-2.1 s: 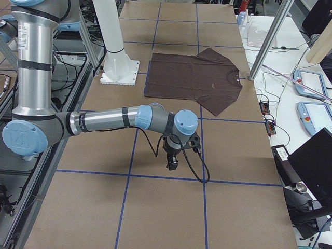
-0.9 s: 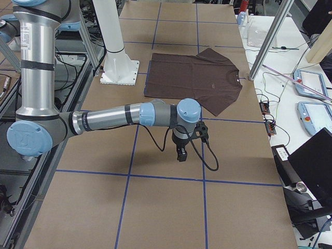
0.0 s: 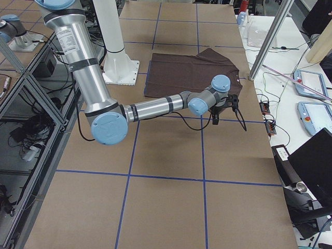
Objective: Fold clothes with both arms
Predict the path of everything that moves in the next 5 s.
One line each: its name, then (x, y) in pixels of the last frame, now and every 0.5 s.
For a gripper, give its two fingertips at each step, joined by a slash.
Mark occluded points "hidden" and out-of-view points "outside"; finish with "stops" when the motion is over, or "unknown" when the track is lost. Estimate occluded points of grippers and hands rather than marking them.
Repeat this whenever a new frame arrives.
robot's right gripper: (214, 109)/(214, 123) (221, 102)/(220, 113) (218, 106)/(216, 115) (217, 109)/(216, 117) (217, 110)/(216, 117) (217, 111)/(216, 118) (216, 112)/(216, 116) (217, 109)/(217, 109) (218, 94)/(218, 94) (219, 91)/(219, 91) (222, 87)/(222, 89)

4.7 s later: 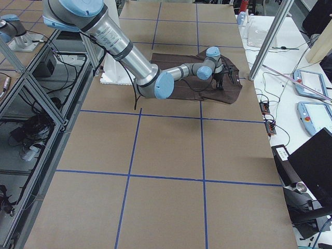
robot's left gripper: outside outside outside (193, 10)/(192, 13) (200, 24)/(201, 28) (204, 38)/(206, 42) (206, 43)/(208, 47) (208, 45)/(209, 48) (208, 46)/(209, 50) (207, 48)/(209, 51) (210, 50)/(210, 50)
robot's right gripper: (221, 90)/(221, 90) (224, 85)/(223, 90) (224, 84)/(223, 94) (218, 86)/(216, 98) (217, 91)/(215, 105) (216, 96)/(214, 110) (218, 98)/(216, 112) (218, 100)/(217, 114) (218, 102)/(217, 116) stops

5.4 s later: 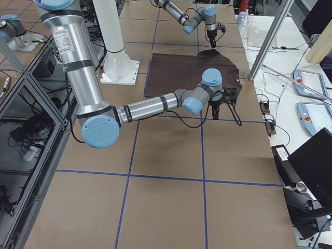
robot's left gripper: (212, 51)/(212, 51) (214, 57)/(214, 57) (215, 59)/(215, 59) (213, 58)/(215, 61) (203, 52)/(206, 54) (188, 50)/(192, 51) (182, 47)/(185, 48) stops
robot's right gripper: (217, 104)/(217, 118) (217, 104)/(217, 118) (217, 103)/(217, 117) (217, 102)/(216, 116) (209, 92)/(205, 104) (182, 86)/(176, 98) (159, 86)/(153, 95) (148, 89)/(142, 96) (147, 91)/(142, 98) (147, 93)/(142, 98) (146, 95)/(143, 99)

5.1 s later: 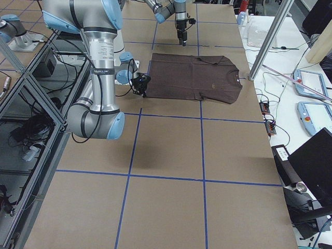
dark brown T-shirt: (193, 78) (193, 78) (193, 78) (193, 78) (193, 78) (193, 78) (193, 77) (187, 75) (185, 74) (192, 74) (197, 75)
robot's left gripper: (181, 45)/(184, 47) (177, 43)/(180, 44) (160, 46)/(163, 48) (153, 50)/(156, 54) (152, 52)/(155, 55) (153, 53)/(154, 55) (153, 54)/(153, 54) (147, 49)/(147, 50) (140, 45)/(140, 45) (161, 46)/(161, 46) (187, 45)/(187, 45)
robot's right gripper: (145, 96)/(144, 98) (146, 95)/(146, 95) (147, 91)/(147, 91) (147, 91)/(147, 91) (147, 92)/(147, 92) (147, 92)/(147, 92) (147, 92)/(147, 92) (144, 88)/(144, 88) (142, 83)/(142, 83) (165, 78)/(165, 78) (194, 86)/(194, 86)

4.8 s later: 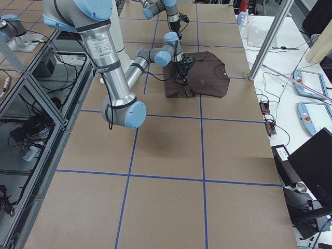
dark brown T-shirt: (196, 75) (200, 74) (202, 74) (203, 74) (203, 74) (203, 74) (203, 74) (203, 74) (202, 75) (198, 77) (194, 79)
robot's left gripper: (178, 45)/(178, 45) (197, 44)/(197, 44) (204, 46)/(205, 46) (207, 48)/(207, 48) (209, 47)/(211, 47) (214, 41)/(215, 41) stops
robot's right gripper: (185, 82)/(185, 82) (208, 89)/(208, 89) (218, 90)/(218, 90) (221, 90)/(221, 90) (227, 84)/(225, 89) (224, 82)/(221, 89) (203, 86)/(199, 93) (189, 90)/(185, 97) (187, 95)/(184, 99) (186, 96)/(185, 96) (176, 87)/(176, 87)

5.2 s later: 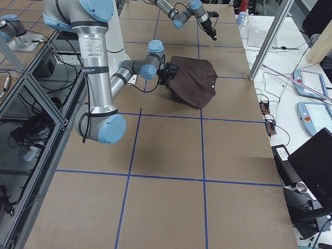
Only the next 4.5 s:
dark brown T-shirt: (192, 80) (163, 88) (156, 90) (155, 90) (155, 90) (155, 90) (155, 90) (158, 88) (165, 82) (171, 78)
robot's left gripper: (213, 41)/(215, 41) (206, 41)/(208, 41) (192, 44)/(195, 44) (169, 51)/(172, 52) (157, 58)/(160, 60) (155, 61)/(159, 64) (157, 63)/(160, 65) (158, 63)/(159, 63) (167, 56)/(167, 56) (192, 52)/(192, 52)
robot's right gripper: (162, 85)/(162, 85) (129, 86)/(129, 86) (118, 85)/(114, 91) (138, 76)/(131, 86) (162, 76)/(155, 86) (165, 78)/(157, 88) (165, 79)/(157, 89) (166, 79)/(158, 89) (167, 80)/(159, 90) (169, 78)/(162, 88)

